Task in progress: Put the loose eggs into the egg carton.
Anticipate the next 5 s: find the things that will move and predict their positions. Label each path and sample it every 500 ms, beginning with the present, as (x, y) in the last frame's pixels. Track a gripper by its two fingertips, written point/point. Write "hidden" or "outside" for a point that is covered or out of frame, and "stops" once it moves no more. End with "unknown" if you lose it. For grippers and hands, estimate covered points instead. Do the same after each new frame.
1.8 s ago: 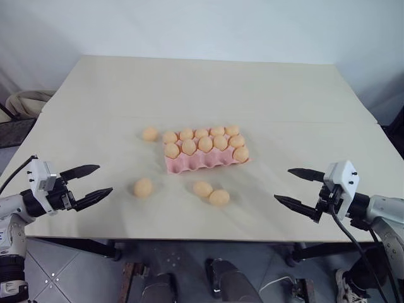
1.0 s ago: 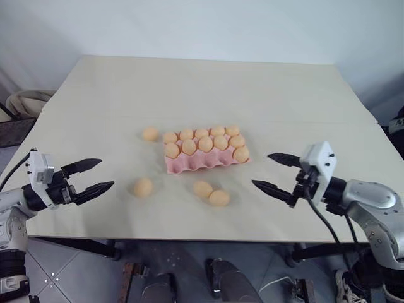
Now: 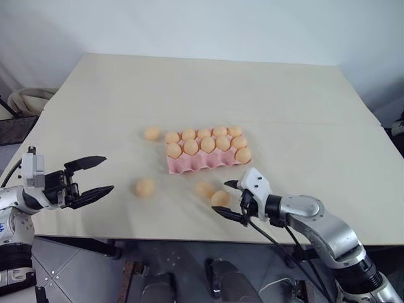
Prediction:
beige egg: (221, 199) (228, 187) (235, 176) (229, 153) (225, 149) (224, 157) (229, 158) stops
left gripper: (107, 158)/(114, 186) (111, 161)/(118, 190) (115, 164)/(121, 194) (118, 168)/(125, 198) (121, 170)/(127, 200) (122, 165)/(129, 196) (122, 163)/(129, 193) (119, 161)/(127, 191) (117, 159)/(124, 189) (118, 162)/(125, 191) (118, 163)/(126, 193)
right gripper: (223, 184)/(211, 206) (231, 176)/(220, 195) (239, 168)/(229, 183) (234, 147)/(223, 160) (229, 142)/(218, 156) (229, 138)/(213, 158) (237, 155)/(225, 180) (253, 167)/(243, 193) (270, 178)/(261, 207) (225, 174)/(214, 200) (209, 176)/(198, 201)

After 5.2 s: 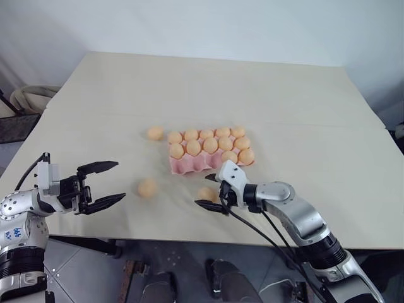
beige egg: (208, 194) (211, 179) (211, 146) (212, 150) (213, 158) stops
beige egg: (148, 188) (148, 188) (148, 188) (147, 188) (147, 188) (147, 188) (148, 188) (149, 188) (149, 187) (150, 187) (158, 179)
left gripper: (119, 163)/(126, 194) (120, 163)/(127, 193) (122, 161)/(130, 191) (122, 160)/(130, 190) (119, 158)/(129, 188) (111, 160)/(126, 187) (100, 177)/(122, 198) (89, 195)/(118, 209) (108, 188)/(137, 199) (132, 178)/(157, 189) (150, 176)/(165, 182)
right gripper: (205, 177)/(194, 201) (203, 169)/(196, 185) (203, 137)/(196, 149) (205, 135)/(196, 150) (215, 134)/(202, 158) (237, 136)/(225, 164) (260, 148)/(251, 176) (283, 161)/(277, 189) (284, 168)/(282, 200) (283, 172)/(278, 204) (283, 169)/(277, 200)

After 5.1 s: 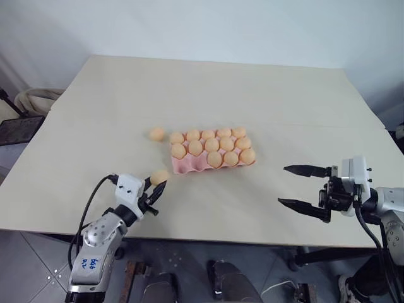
beige egg: (160, 177) (196, 152) (203, 151) (199, 162) (200, 162) (200, 164) (203, 164) stops
beige egg: (157, 134) (158, 134) (158, 134) (158, 134) (158, 134) (158, 135) (161, 134) (163, 134) (163, 133) (161, 131) (177, 122)
left gripper: (153, 175)/(167, 181) (189, 150)/(203, 155) (196, 150)/(210, 155) (186, 140)/(209, 151) (129, 168)/(153, 182) (85, 167)/(115, 177) (118, 143)/(143, 153) (144, 123)/(166, 133) (154, 122)/(174, 130) (155, 123)/(170, 129) (175, 115)/(185, 124)
right gripper: (283, 168)/(277, 199) (280, 164)/(273, 195) (278, 165)/(270, 195) (278, 161)/(270, 190) (275, 158)/(268, 188) stops

